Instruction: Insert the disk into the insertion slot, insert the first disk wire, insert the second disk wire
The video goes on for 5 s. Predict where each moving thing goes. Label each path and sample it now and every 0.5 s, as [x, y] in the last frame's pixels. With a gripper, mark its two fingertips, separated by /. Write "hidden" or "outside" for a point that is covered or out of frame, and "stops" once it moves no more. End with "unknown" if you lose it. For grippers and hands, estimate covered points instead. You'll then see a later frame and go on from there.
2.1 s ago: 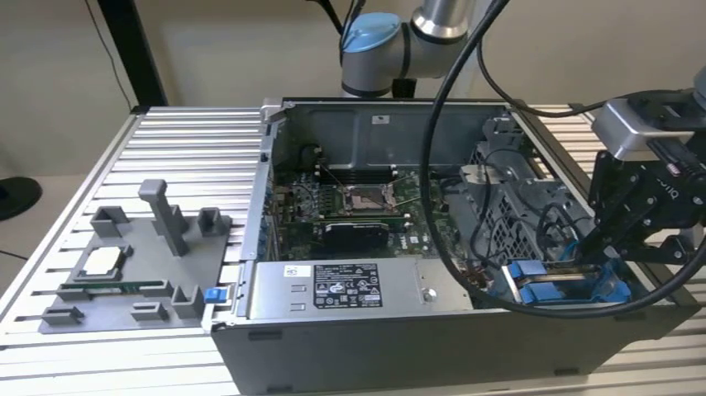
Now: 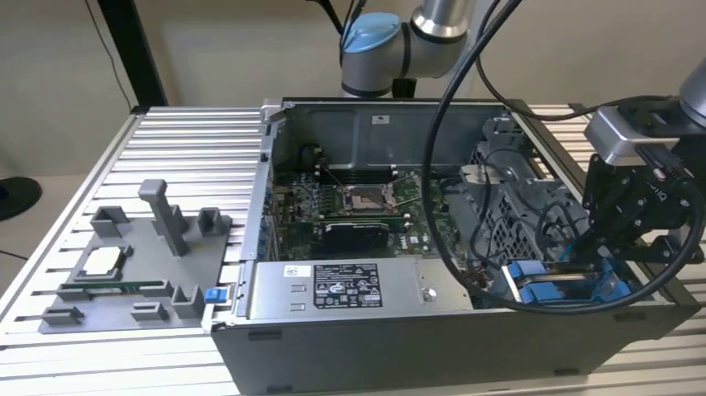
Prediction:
gripper: [585, 252]/[585, 252] [585, 252]/[585, 252] [584, 253]/[584, 253] [582, 256]/[582, 256] [580, 258]/[580, 258] [580, 258]/[580, 258] [568, 222]/[607, 287] [573, 215]/[613, 281] [581, 203]/[624, 270] [584, 199]/[628, 266] [585, 199]/[629, 266]

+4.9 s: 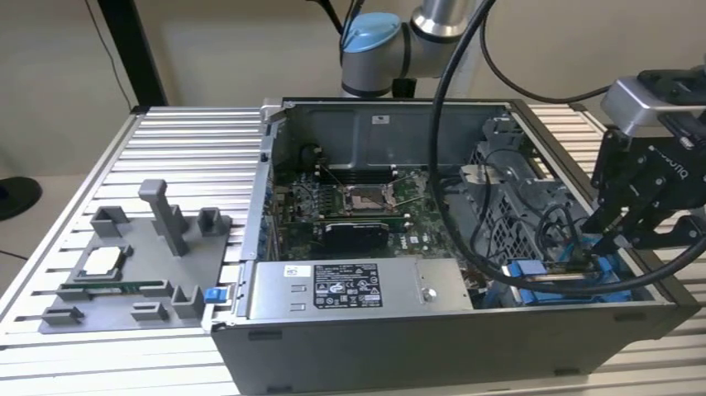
gripper: [584, 199]/[628, 266] [588, 199]/[633, 266] [595, 198]/[641, 265] [601, 198]/[648, 264] [602, 198]/[649, 264] [602, 197]/[649, 264] stops

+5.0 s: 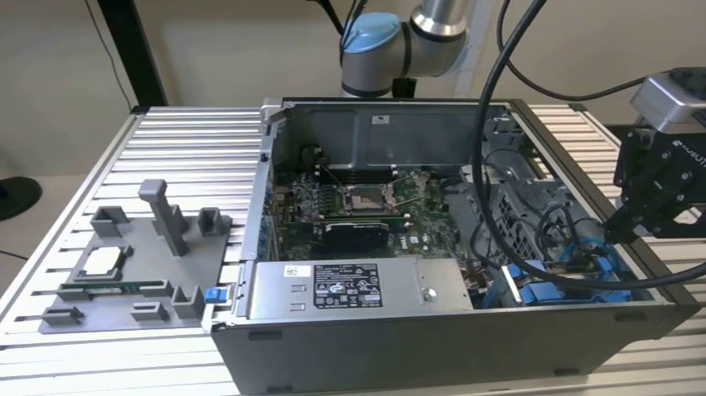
gripper: [602, 194]/[650, 259] [602, 193]/[649, 258] [615, 231]/[615, 231] [616, 231]/[616, 231] [617, 222]/[617, 222] [605, 217]/[605, 217] [589, 214]/[589, 214] [573, 212]/[573, 212] [565, 213]/[565, 213] [564, 216]/[564, 216] [566, 223]/[566, 223]

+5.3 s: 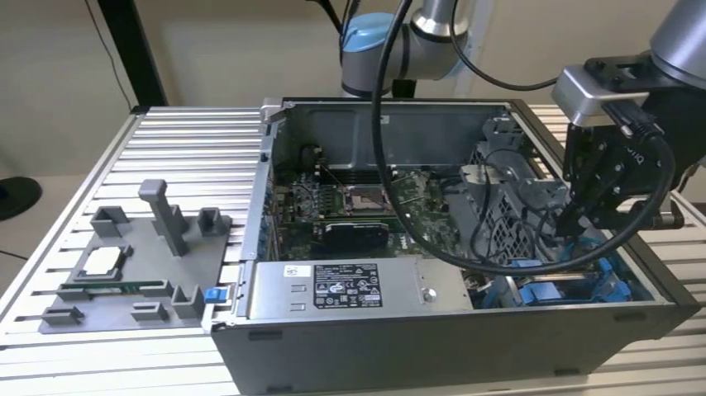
gripper: [568, 226]/[568, 226] [568, 226]/[568, 226] [567, 227]/[567, 227] [566, 228]/[566, 228] [566, 228]/[566, 228] [566, 229]/[566, 229] [567, 230]/[567, 230] [568, 235]/[568, 235] [573, 243]/[573, 243] [575, 245]/[575, 245] [573, 249]/[573, 249]

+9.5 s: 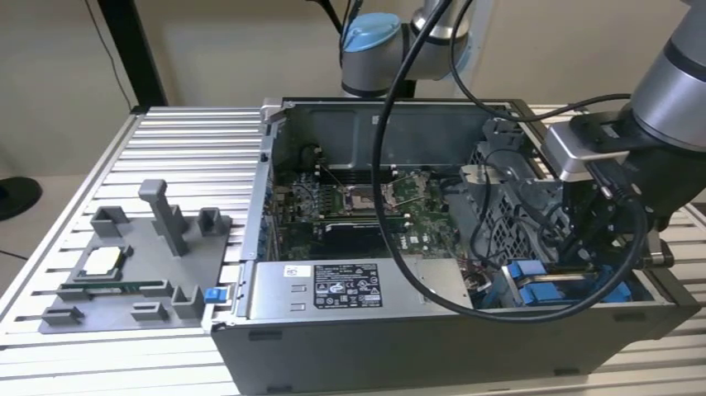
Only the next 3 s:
gripper: [569, 255]/[569, 255] [569, 255]/[569, 255] [569, 256]/[569, 256] [566, 259]/[566, 259] [557, 215]/[597, 283] [567, 201]/[610, 269] [576, 186]/[623, 255]

